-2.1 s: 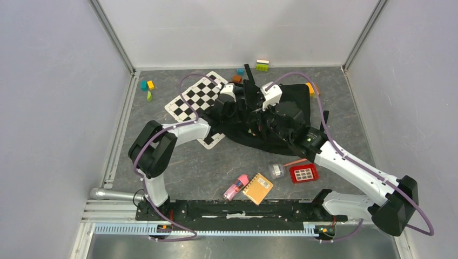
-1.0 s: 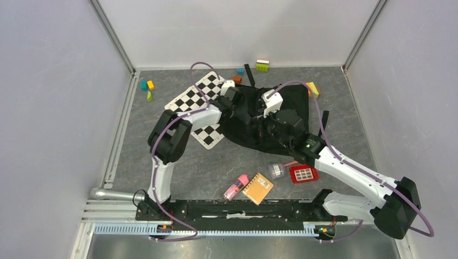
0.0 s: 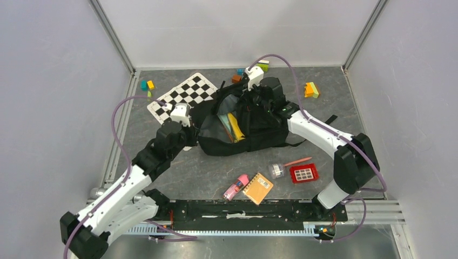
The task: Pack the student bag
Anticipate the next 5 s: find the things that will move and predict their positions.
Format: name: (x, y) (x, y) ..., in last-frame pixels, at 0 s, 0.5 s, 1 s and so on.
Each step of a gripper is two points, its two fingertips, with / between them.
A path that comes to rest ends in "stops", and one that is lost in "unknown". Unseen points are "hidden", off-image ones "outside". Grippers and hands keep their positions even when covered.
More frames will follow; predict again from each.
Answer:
black backpack: (242, 120) (241, 123) (236, 124) (236, 124) (236, 124) (236, 124) (236, 124) (234, 124) (230, 124) stops
left gripper: (199, 133)/(198, 137) (216, 141)/(207, 155) (237, 153)/(227, 165) (238, 149)/(230, 160) (238, 144)/(233, 155) (238, 143)/(234, 151) (237, 143)/(234, 149) (230, 147)/(229, 150) (221, 149)/(220, 152) (215, 151)/(214, 154) (215, 152)/(214, 155)
right gripper: (245, 94)/(245, 98) (240, 100)/(241, 104) (238, 104)/(239, 109) (238, 105)/(239, 109) (238, 105)/(239, 109) (238, 106)/(239, 110) (238, 106)/(239, 111) (242, 113)/(244, 120) (248, 123)/(251, 134) (256, 136)/(260, 151) (255, 140)/(262, 154)

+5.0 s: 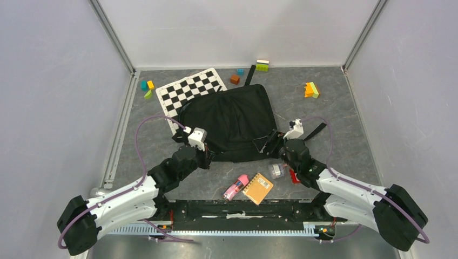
black backpack: (228, 124) (228, 124) (228, 124) (232, 122) (238, 121) (235, 120) (239, 120) stops
left gripper: (215, 152)/(214, 155) (215, 152)/(214, 155) (215, 152)/(214, 155) (210, 151)/(210, 154) (200, 148)/(200, 151) stops
right gripper: (255, 140)/(262, 154) (254, 142)/(263, 155) (259, 145)/(264, 154) (268, 144)/(270, 151) (275, 137)/(276, 144) (261, 129)/(264, 143) (230, 146)/(232, 159) (201, 154)/(203, 169) (194, 155)/(196, 164) (199, 156)/(199, 162) (207, 159)/(207, 164)

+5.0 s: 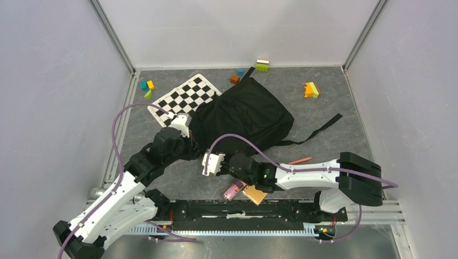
black backpack: (240, 121) (242, 124) (243, 127) (244, 128) (244, 128) (244, 128) (245, 129) (246, 130) (247, 132) stops
orange spiral notebook: (258, 188) (258, 188) (258, 188) (258, 188) (258, 188) (258, 188) (259, 189) (261, 191) (263, 192) stops
left gripper: (200, 148)/(200, 151) (198, 142)/(197, 145) (195, 132)/(195, 134) (199, 125)/(197, 128) (198, 125)/(197, 129) (198, 125)/(196, 129) (198, 125)/(196, 130) (199, 127)/(197, 131) (200, 124)/(199, 128) (203, 120)/(201, 122) (207, 117)/(206, 120)
right gripper: (207, 160)/(207, 164) (221, 165)/(220, 169) (232, 168)/(230, 171) (234, 163)/(233, 169) (214, 148)/(211, 159) (200, 141)/(197, 151) (198, 145)/(196, 150) (200, 150)/(199, 154) (203, 154)/(201, 158) (205, 157)/(204, 161) (207, 157)/(206, 162)

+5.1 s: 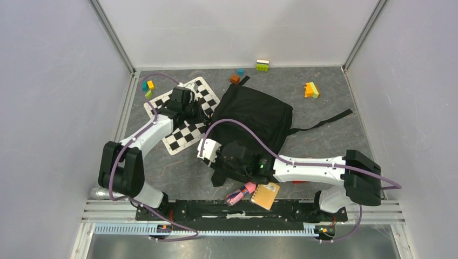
black backpack: (248, 133) (245, 133) (243, 133) (241, 133) (236, 130) (228, 127) (224, 128) stops
checkerboard sheet: (186, 116) (186, 116) (186, 116) (186, 116) (181, 116) (168, 115) (162, 115) stops
lime green curved block: (148, 94) (148, 94) (148, 94) (148, 94) (147, 93) (143, 90) stops
left gripper: (208, 117)/(207, 119) (204, 95)/(208, 114) (208, 103)/(213, 121) (212, 113)/(216, 128) (210, 123)/(210, 129) (200, 120)/(202, 130) (196, 113)/(202, 133) (196, 98)/(202, 121) (202, 85)/(207, 107) (199, 92)/(202, 111) (196, 106)/(197, 112)
right gripper: (208, 157)/(206, 162) (212, 150)/(208, 166) (242, 136)/(241, 154) (266, 126)/(267, 143) (264, 122)/(264, 129) (248, 105)/(250, 116) (240, 93)/(245, 112) (244, 88)/(249, 108) (242, 93)/(245, 112) (243, 98)/(245, 112) (235, 103)/(237, 110)

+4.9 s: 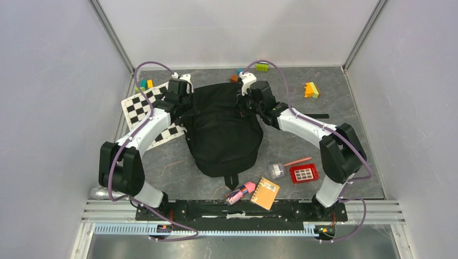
left gripper: (196, 106)/(197, 112) (196, 107)/(197, 112) (196, 105)/(197, 112) (197, 94)/(201, 113) (199, 94)/(203, 115) (201, 96)/(205, 117) (199, 100)/(202, 117) (197, 112)/(197, 118) (186, 117)/(186, 122) (183, 111)/(186, 124) (191, 104)/(194, 122)
right gripper: (238, 103)/(240, 110) (218, 104)/(220, 112) (206, 107)/(210, 121) (215, 107)/(220, 127) (224, 111)/(230, 131) (233, 114)/(239, 134) (233, 114)/(239, 134) (233, 115)/(239, 135) (236, 116)/(242, 136) (242, 122)/(248, 142) (249, 131)/(254, 149)

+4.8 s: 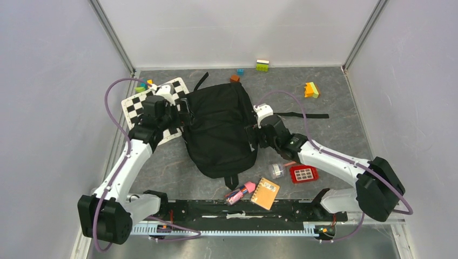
left gripper: (188, 100)/(192, 122) (196, 108)/(197, 122) (204, 116)/(202, 122) (207, 112)/(204, 122) (210, 105)/(206, 122) (212, 98)/(209, 122) (215, 99)/(211, 126) (227, 105)/(220, 129) (235, 106)/(226, 130) (240, 108)/(230, 131) (241, 118)/(230, 135)
right gripper: (247, 129)/(253, 150) (251, 133)/(255, 148) (255, 137)/(258, 146) (248, 127)/(250, 139) (236, 115)/(238, 133) (224, 103)/(226, 126) (232, 115)/(234, 131) (240, 126)/(242, 134) stops

